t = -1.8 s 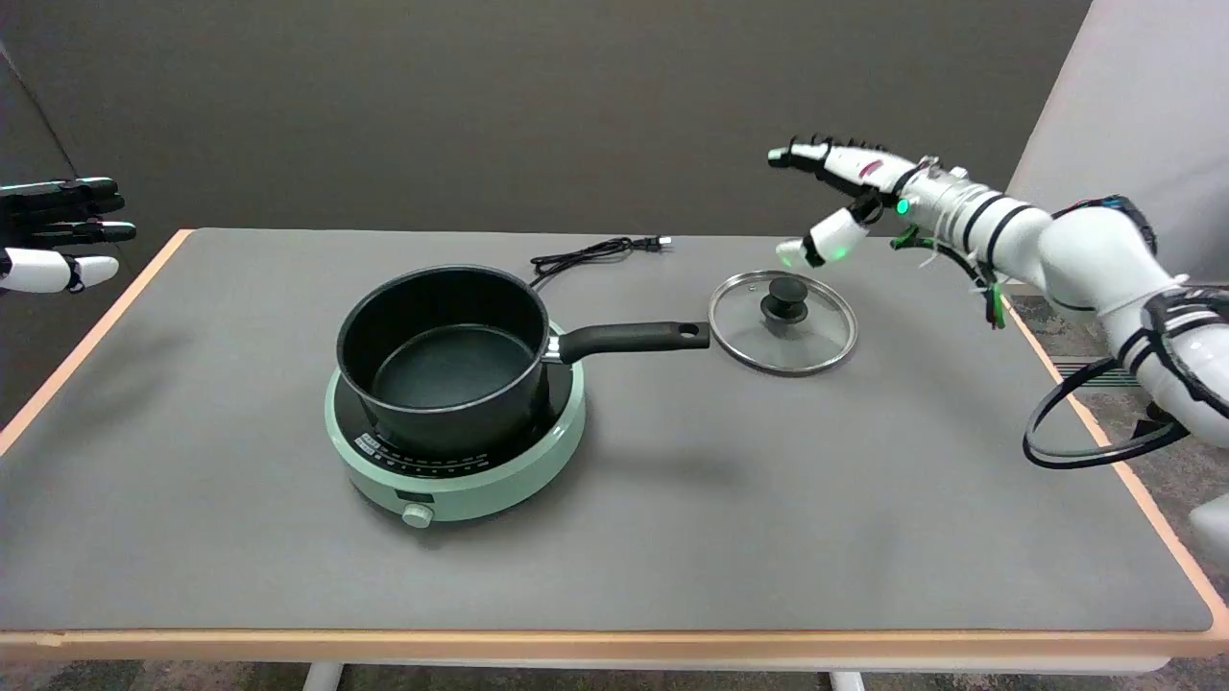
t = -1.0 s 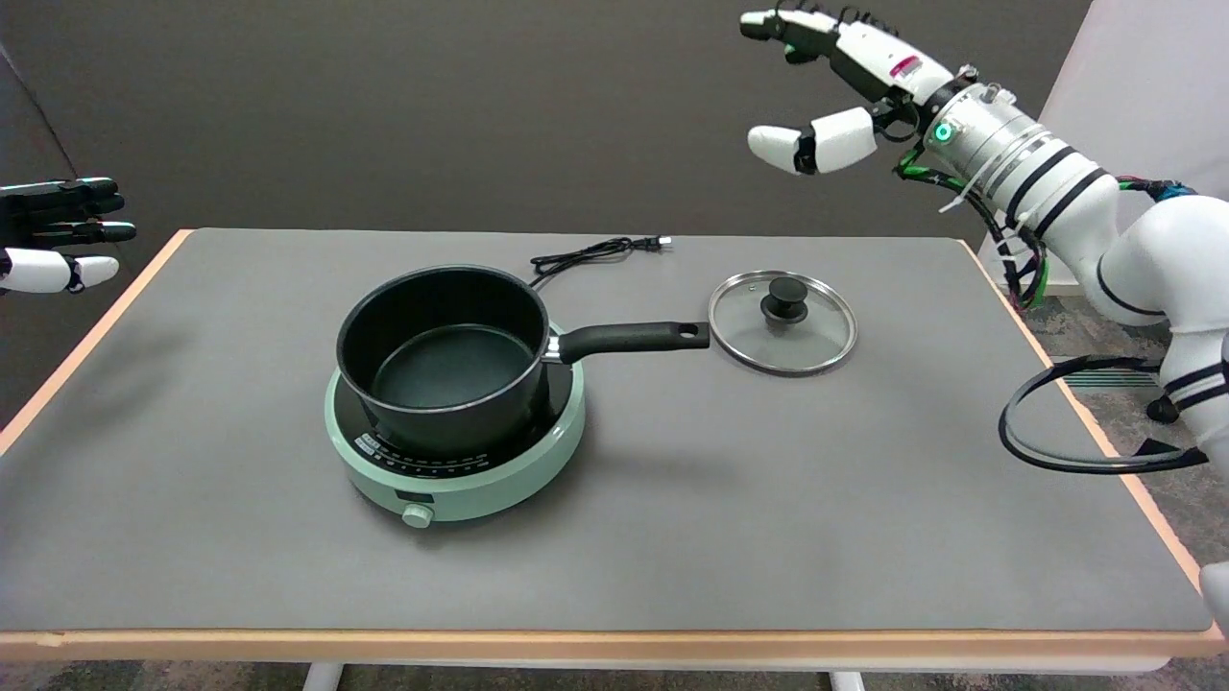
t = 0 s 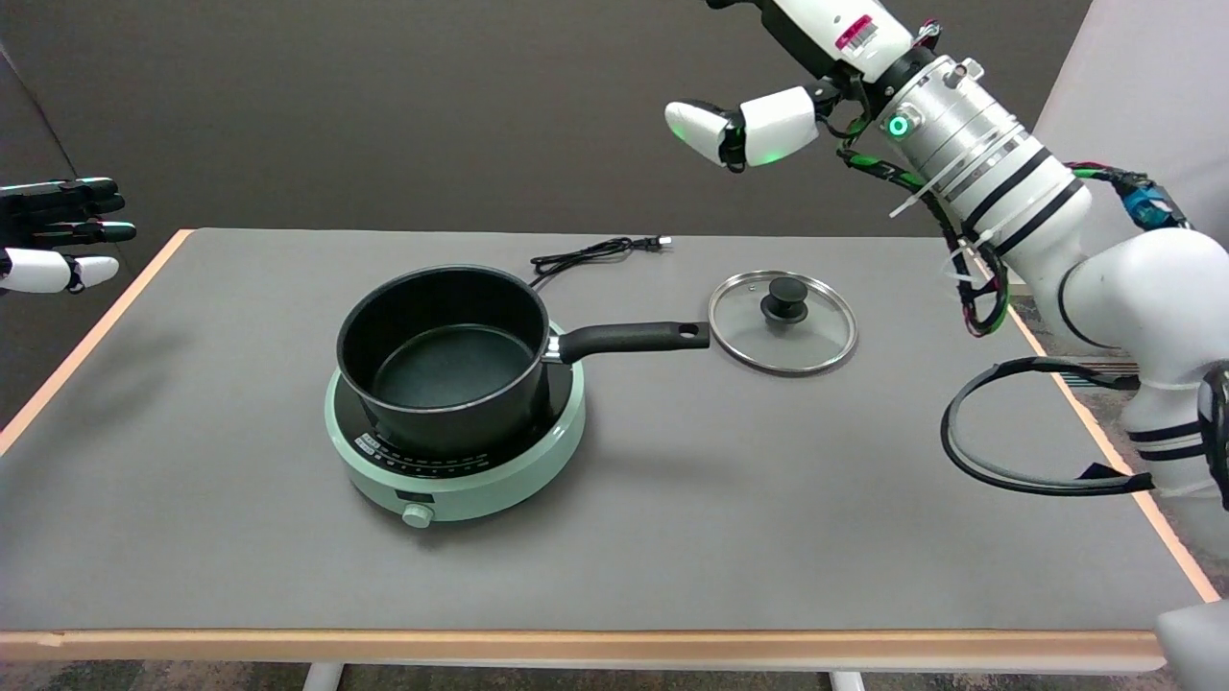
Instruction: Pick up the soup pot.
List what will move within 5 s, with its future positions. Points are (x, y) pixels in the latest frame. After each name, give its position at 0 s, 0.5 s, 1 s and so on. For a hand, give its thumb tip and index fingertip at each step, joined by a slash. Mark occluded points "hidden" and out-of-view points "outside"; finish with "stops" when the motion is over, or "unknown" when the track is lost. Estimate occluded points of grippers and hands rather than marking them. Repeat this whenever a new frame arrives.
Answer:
right robot hand: (668, 113)/(664, 0) (664, 115)/(645, 0) (652, 123)/(632, 4) (627, 148)/(632, 15) (613, 175)/(624, 16) (597, 215)/(611, 12) (616, 295)/(623, 12) (643, 385)/(642, 12) (646, 412)/(643, 58) (643, 423)/(640, 117) (638, 422)/(638, 149)

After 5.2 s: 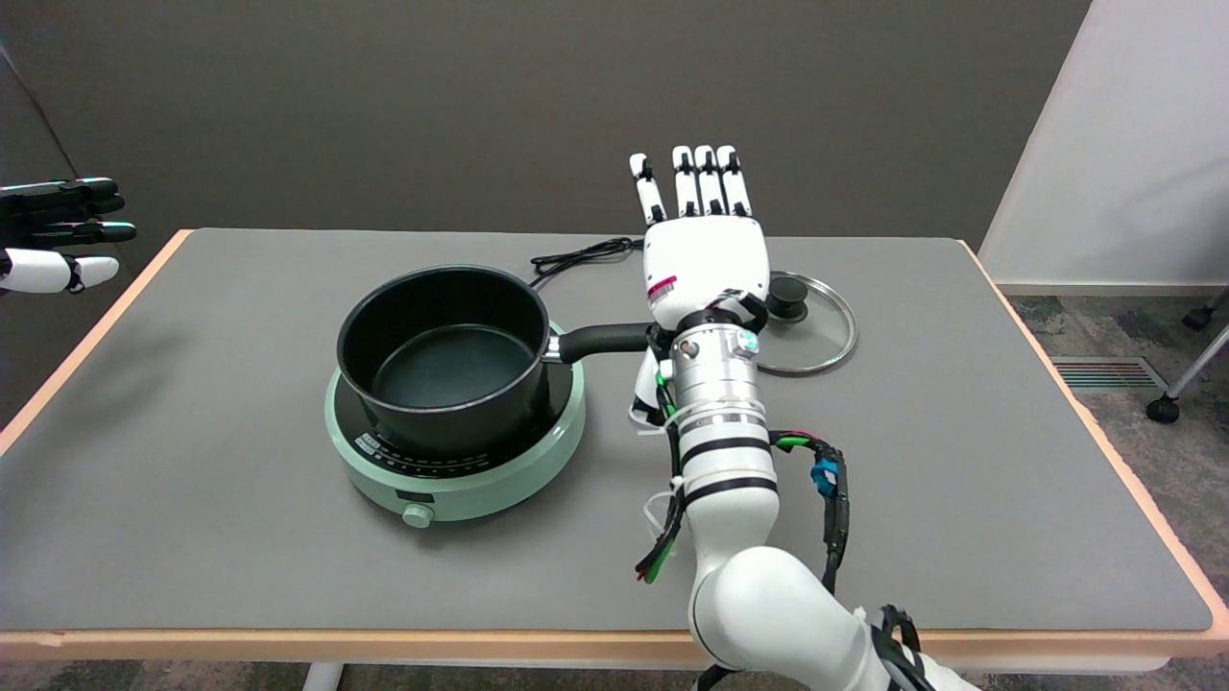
right robot hand: (636, 418)/(638, 155) (618, 413)/(620, 165) (603, 413)/(616, 177) (576, 419)/(602, 183) (557, 426)/(586, 196) (557, 434)/(592, 215) (554, 439)/(592, 229) (556, 439)/(596, 245) (561, 434)/(603, 263) (559, 430)/(607, 274) (561, 426)/(607, 286)

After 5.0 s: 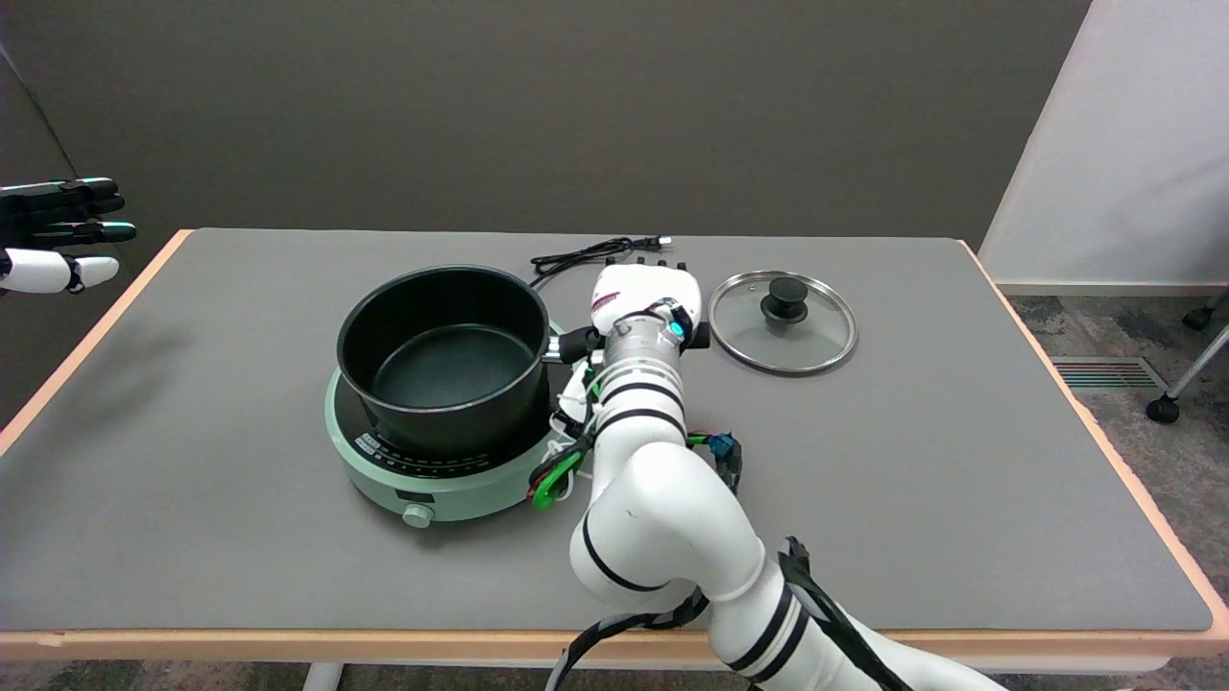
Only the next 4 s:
black soup pot: (457, 359) (457, 359) (453, 359) (449, 355) (462, 333) (472, 319) (495, 293) (558, 257) (630, 250)
right robot hand: (561, 426)/(607, 286) (580, 407)/(611, 317) (595, 388)/(613, 338) (597, 382)/(613, 345) (593, 377)/(617, 345) (596, 366)/(624, 339) (618, 340)/(648, 313) (679, 310)/(708, 282) (747, 307)/(776, 280)

